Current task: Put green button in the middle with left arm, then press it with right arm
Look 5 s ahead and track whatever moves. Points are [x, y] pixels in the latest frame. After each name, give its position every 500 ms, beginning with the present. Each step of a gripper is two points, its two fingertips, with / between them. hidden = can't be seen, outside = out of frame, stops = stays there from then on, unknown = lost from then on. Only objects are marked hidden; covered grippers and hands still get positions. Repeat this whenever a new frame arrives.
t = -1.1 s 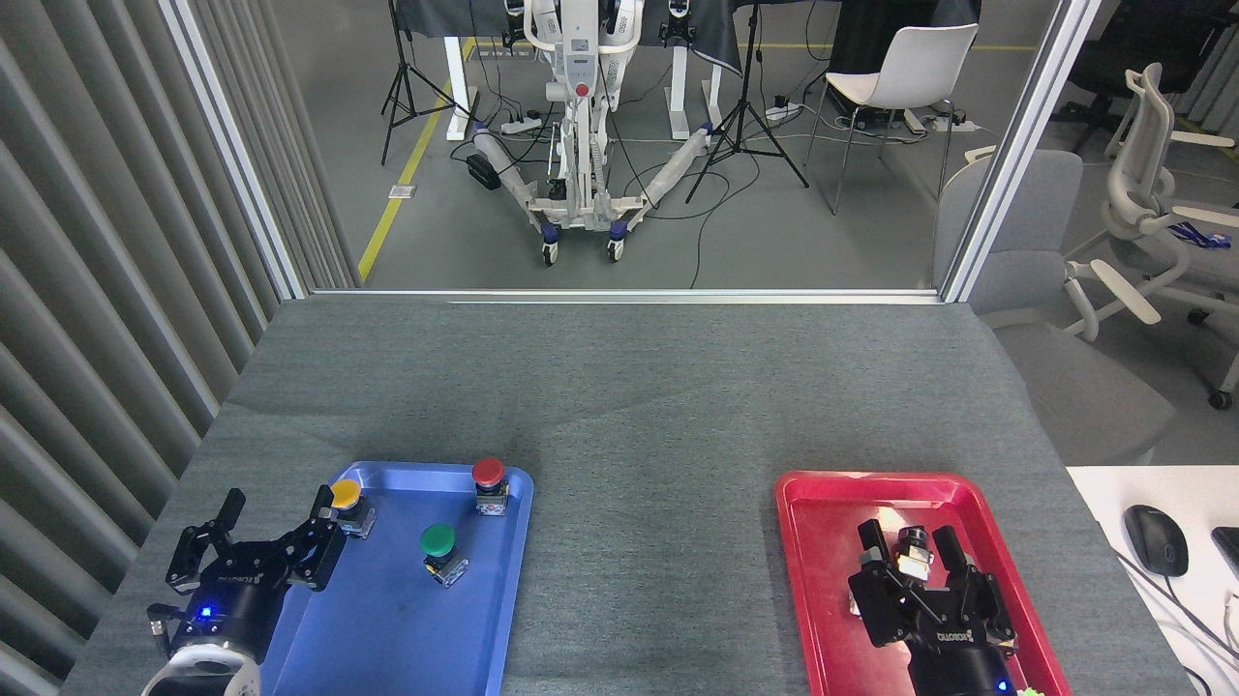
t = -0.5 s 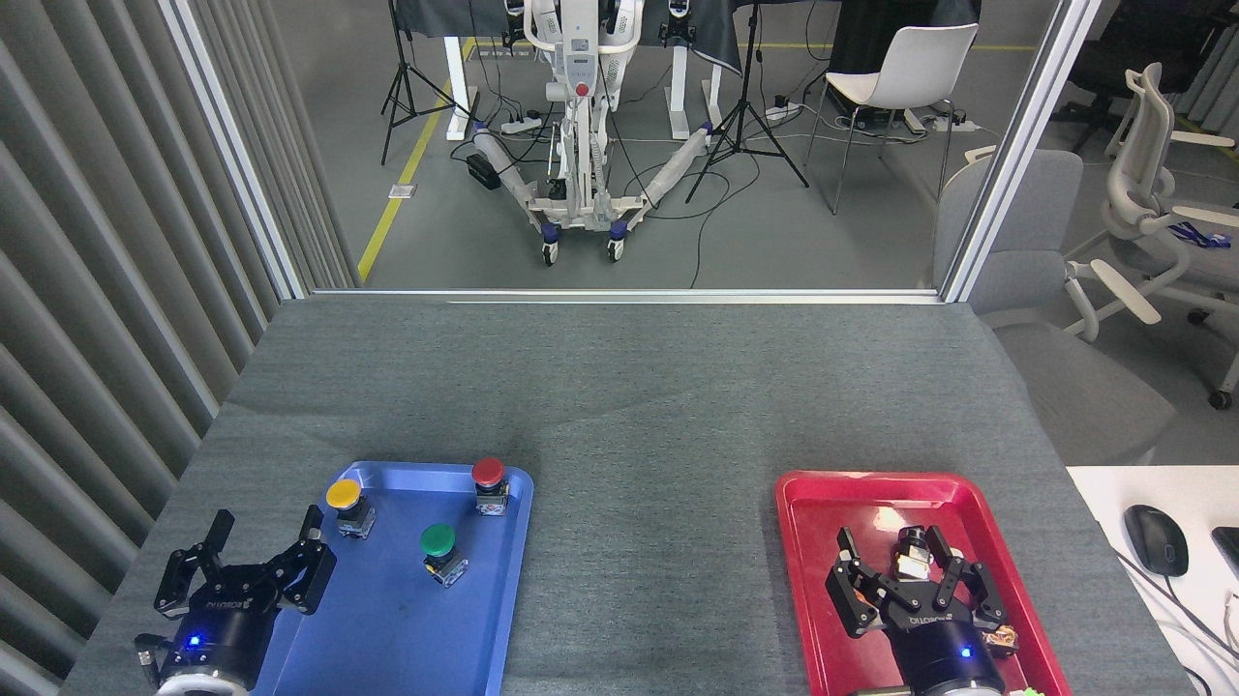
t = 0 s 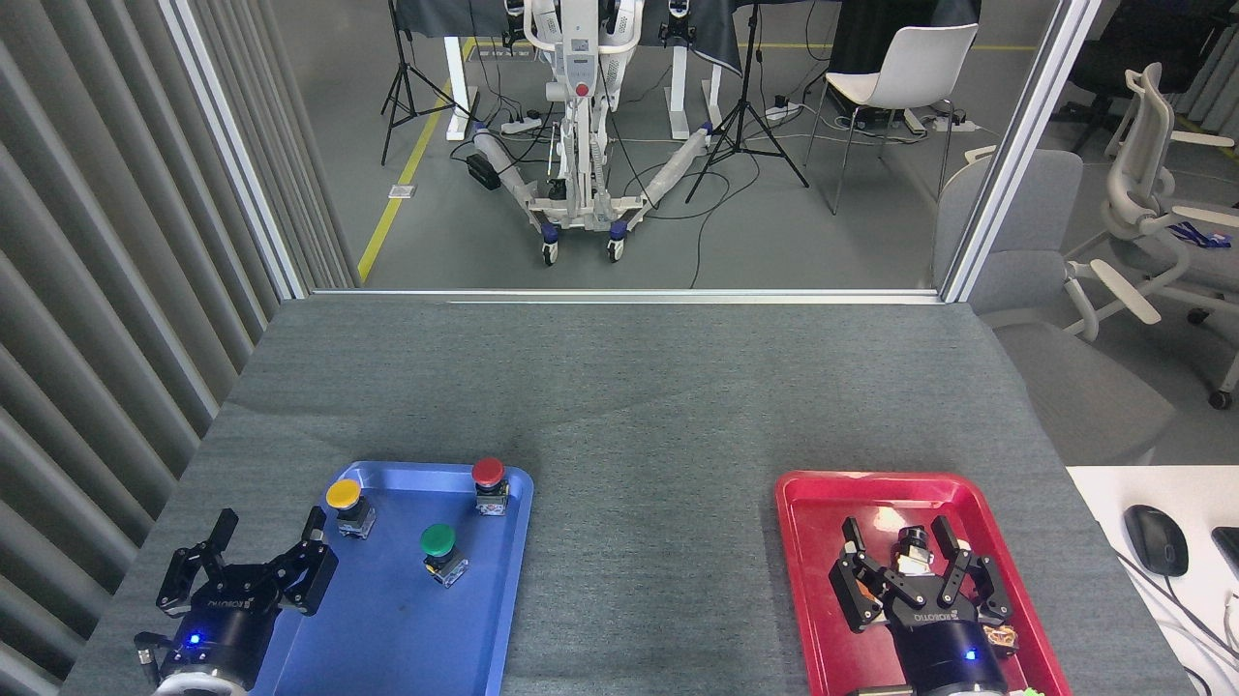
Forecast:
green push button: [443, 553] [443, 553] [443, 553] [443, 553] [443, 553] [443, 553] [444, 553] [447, 547] [529, 525] [619, 533] [650, 563]
robot's left gripper: [231, 505]/[313, 501] [240, 486]/[320, 484] [264, 483]/[341, 484] [309, 501]/[382, 522] [374, 558]/[438, 591] [405, 562]/[462, 588] [427, 537]/[484, 562] [455, 536]/[455, 536] [522, 495]/[522, 495] [643, 511]/[643, 511] [656, 542]/[663, 549]
robot's right gripper: [933, 521]/[851, 524] [935, 526]/[854, 527] [934, 527]/[854, 526] [933, 530]/[852, 531] [923, 537]/[842, 541] [913, 545]/[832, 550] [913, 543]/[832, 547] [915, 538]/[835, 540] [908, 527]/[829, 527] [911, 522]/[838, 521] [914, 522]/[842, 523]

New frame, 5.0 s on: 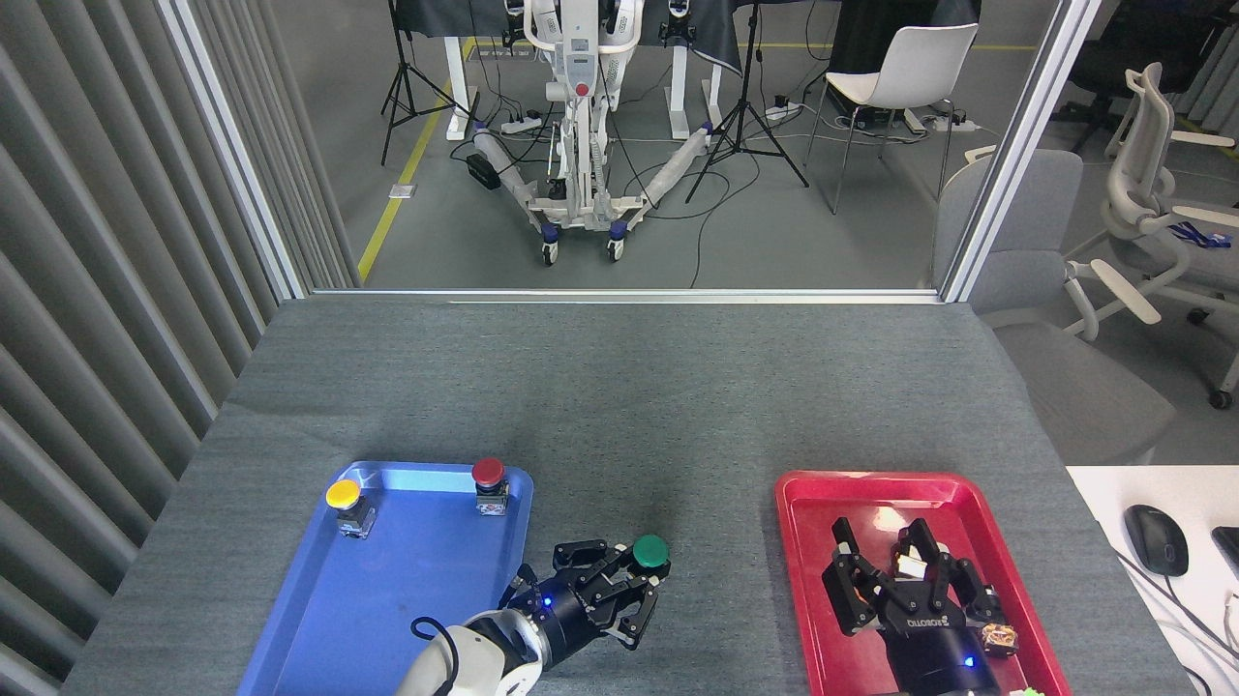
robot's left gripper: [656, 543]/[662, 549] [637, 530]/[688, 579] [559, 527]/[617, 576] [269, 526]/[345, 536] [241, 547]/[318, 549] [243, 545]/[320, 547] [240, 542]/[316, 542] [240, 546]/[315, 546] [223, 542]/[296, 540] [322, 540]/[382, 564] [267, 547]/[340, 555]
robot's right gripper: [914, 522]/[842, 523] [894, 518]/[840, 519] [802, 513]/[802, 513] [708, 500]/[708, 500] [676, 542]/[676, 542] [659, 545]/[659, 545] [659, 552]/[659, 552] [701, 494]/[642, 509] [793, 470]/[718, 478] [860, 514]/[781, 520] [883, 539]/[804, 543]

